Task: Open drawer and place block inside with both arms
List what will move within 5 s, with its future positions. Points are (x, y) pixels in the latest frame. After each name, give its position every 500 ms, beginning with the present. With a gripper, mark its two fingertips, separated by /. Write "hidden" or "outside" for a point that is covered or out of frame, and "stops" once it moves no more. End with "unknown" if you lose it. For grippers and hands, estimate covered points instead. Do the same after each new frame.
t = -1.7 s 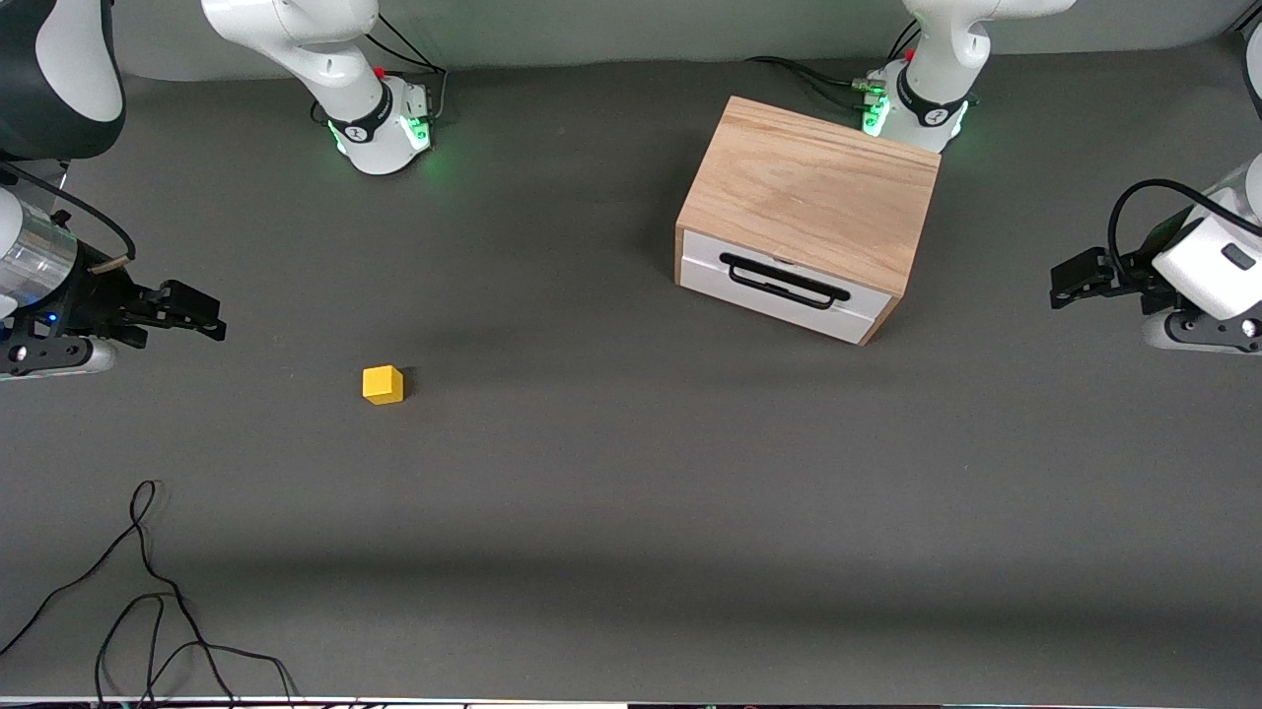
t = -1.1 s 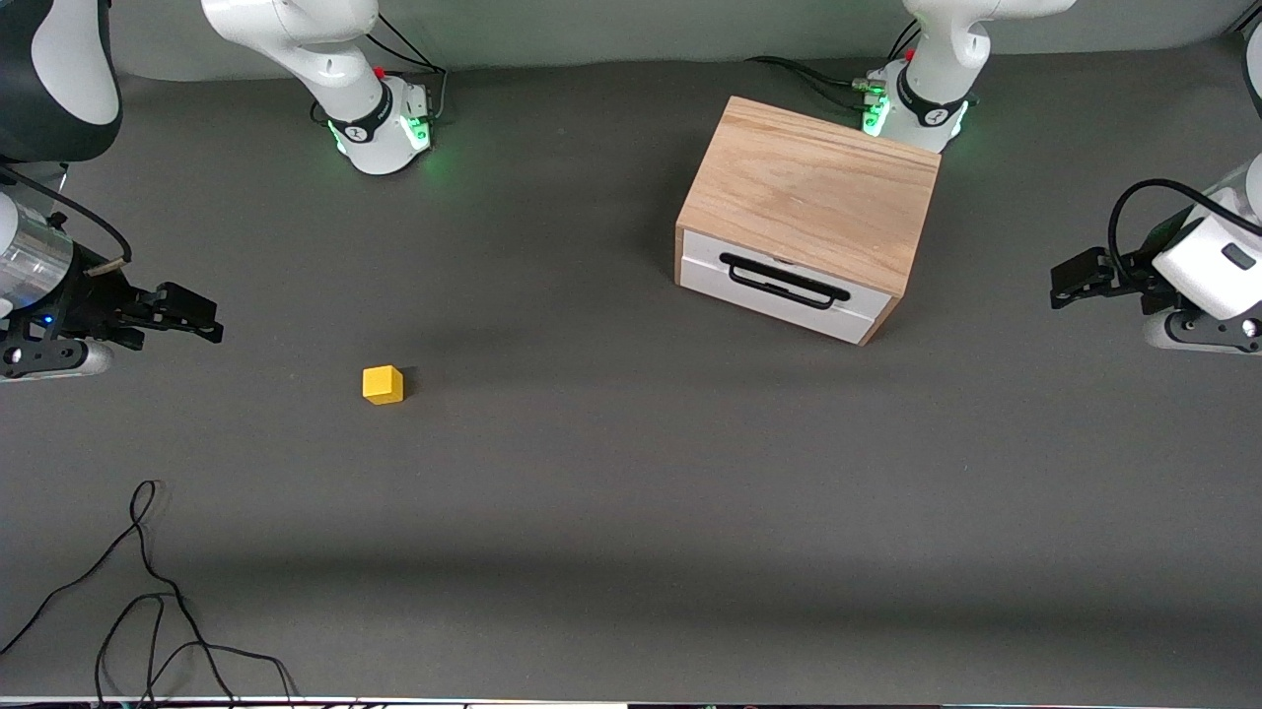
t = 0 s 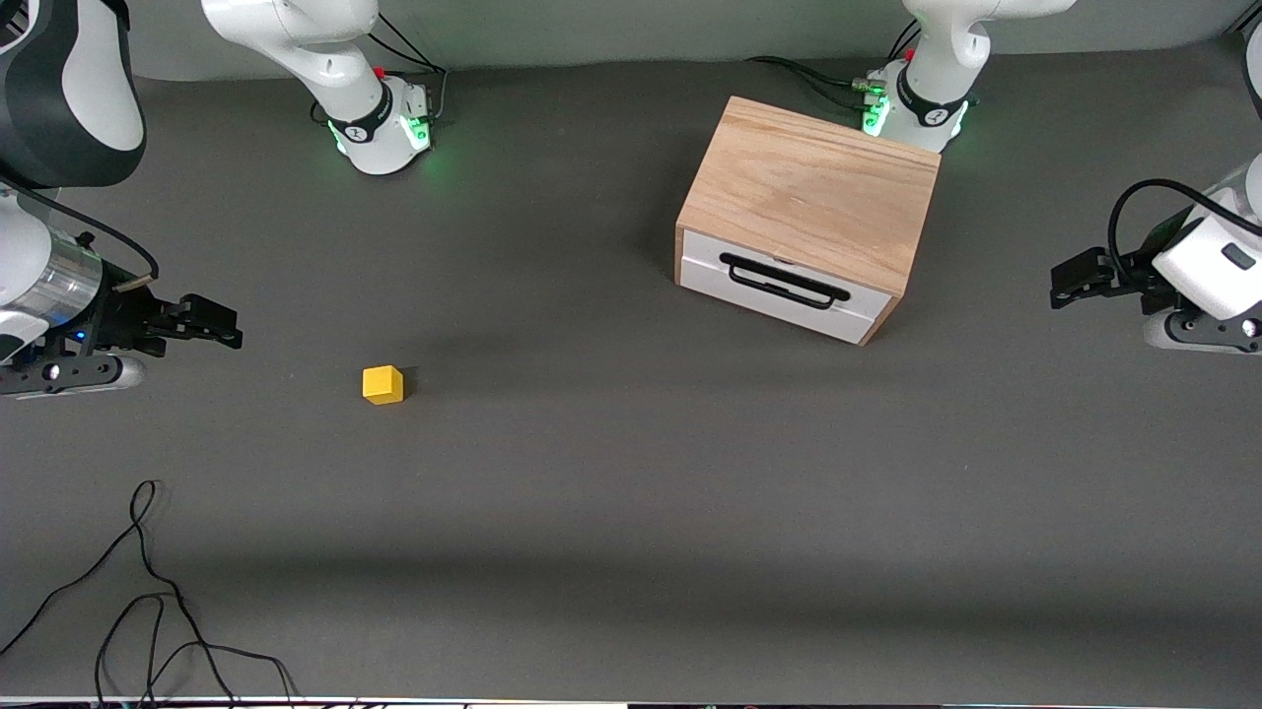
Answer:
robot's left gripper: (1057, 301)/(1141, 306) (1056, 301)/(1140, 306) (991, 301)/(1071, 293) (841, 277)/(908, 243) (784, 286)/(830, 234) (788, 287)/(818, 228) (778, 308)/(803, 251) (772, 328)/(792, 272) (771, 335)/(789, 281) stops
robot's right gripper: (167, 349)/(238, 342) (171, 350)/(241, 342) (177, 349)/(246, 341) (179, 349)/(248, 341) (181, 350)/(251, 339) (182, 350)/(251, 339) (183, 351)/(252, 340) (186, 351)/(255, 339) (186, 350)/(255, 338) (186, 351)/(255, 339) (200, 350)/(269, 336)

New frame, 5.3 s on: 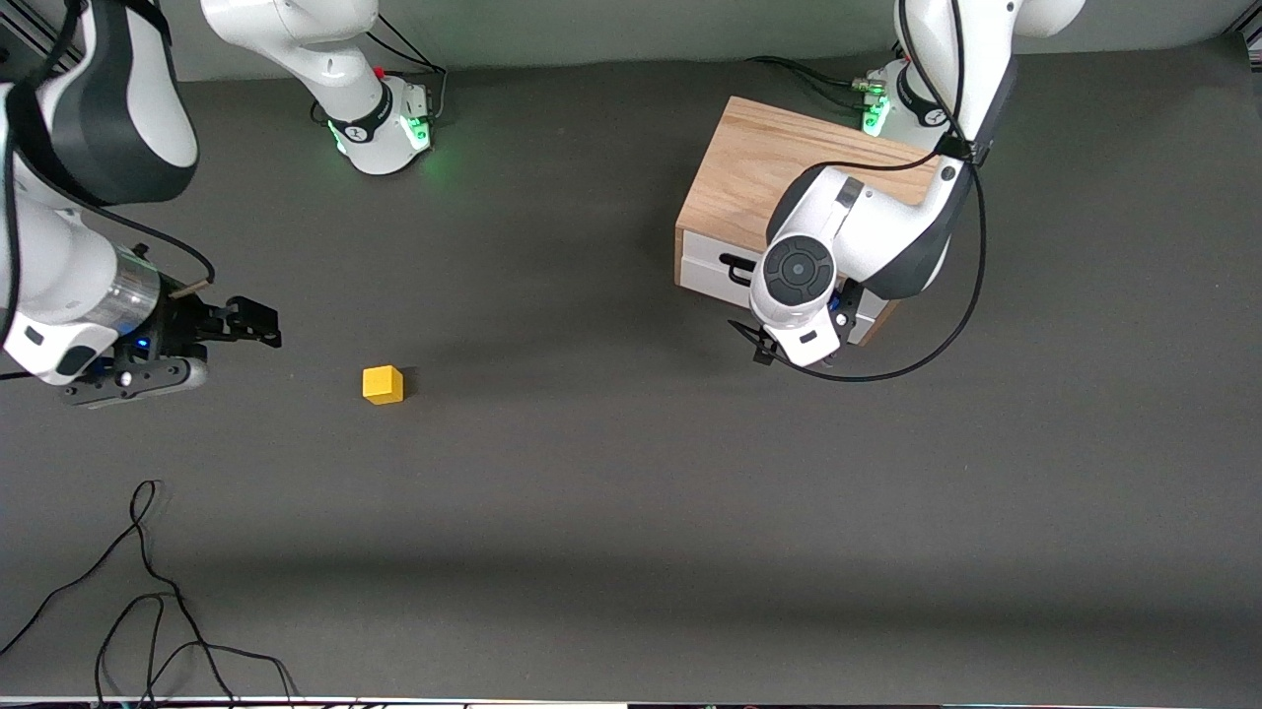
white-fronted wooden drawer: (783, 282) (783, 283) (779, 289) (776, 296) (772, 304) (769, 311) (767, 317) (766, 323) (764, 330) stops
robot's left gripper: (765, 345)/(782, 293) (763, 349)/(780, 297) (757, 370)/(772, 318) (745, 392)/(761, 339) (737, 409)/(753, 356) (730, 423)/(748, 370) (728, 435)/(746, 381) (711, 463)/(727, 411) (711, 463)/(727, 411) (719, 482)/(734, 428) (720, 476)/(737, 419)
robot's right gripper: (207, 354)/(276, 340) (242, 358)/(306, 345) (251, 358)/(313, 344) (259, 363)/(320, 350) (262, 365)/(322, 353) (262, 368)/(323, 356) (266, 372)/(326, 360) (281, 380)/(339, 368) stops

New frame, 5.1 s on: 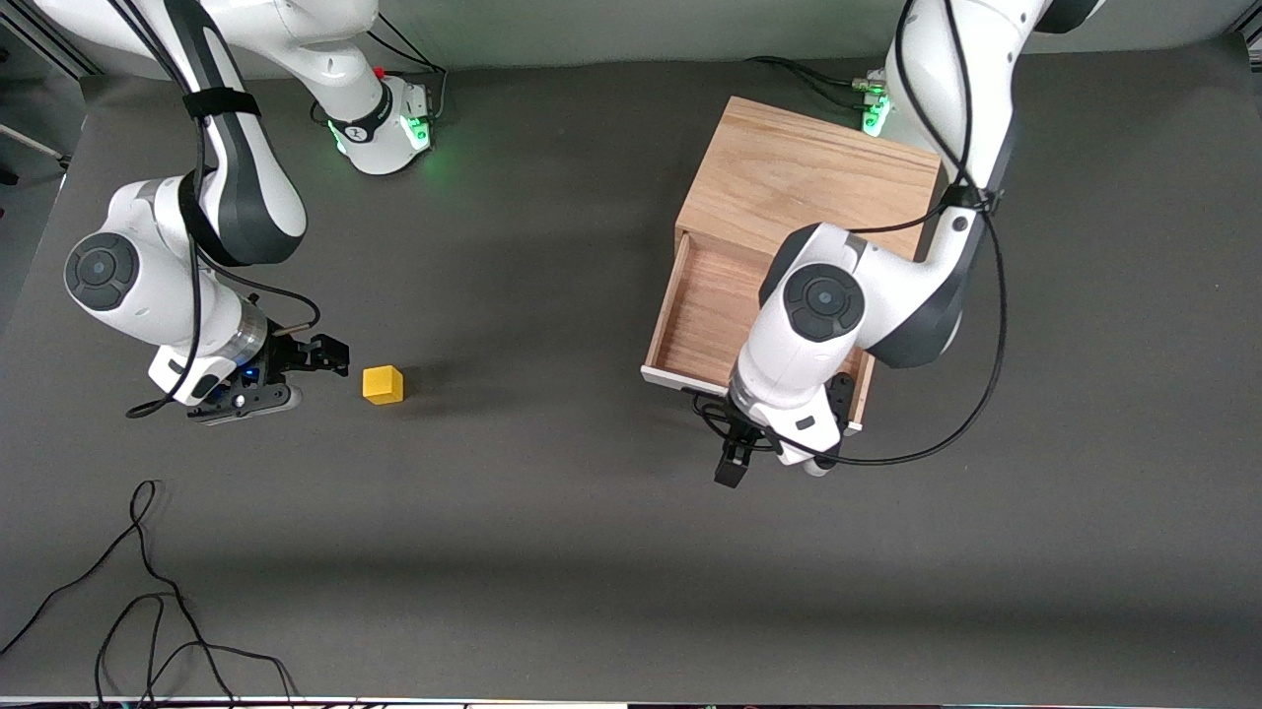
yellow block: (383, 384) (383, 384) (383, 384) (383, 385) (386, 386) (391, 389) (432, 374) (532, 330) (664, 308) hidden hidden
robot's left gripper: (724, 473)/(742, 416) (762, 470)/(785, 413) (859, 449)/(898, 397) (967, 400)/(1027, 362) (1033, 360)/(1104, 336) (1050, 333)/(1128, 325) (1057, 309)/(1139, 309) (1072, 303)/(1158, 305) stops
robot's right gripper: (286, 382)/(343, 371) (317, 392)/(372, 380) (354, 387)/(405, 377) (359, 388)/(407, 378) (373, 390)/(401, 385) (367, 399)/(396, 396) (396, 368)/(431, 369) (505, 328)/(542, 332) (663, 299)/(701, 302) (702, 322)/(736, 325) (715, 315)/(748, 319)

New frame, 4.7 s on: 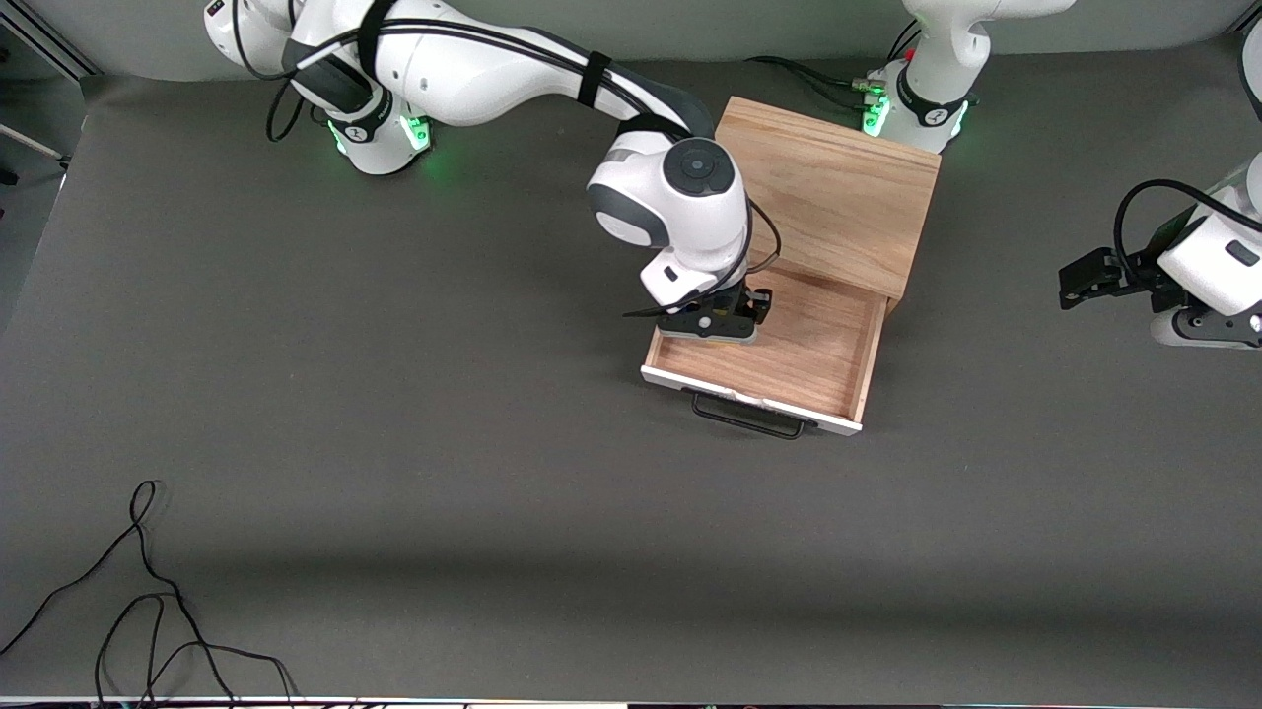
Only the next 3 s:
robot's right gripper: (708, 325)/(741, 328) (711, 313)/(753, 317) (700, 307)/(758, 314) (636, 297)/(702, 311) (497, 330)/(567, 343) (283, 353)/(358, 349) (180, 329)/(253, 328)

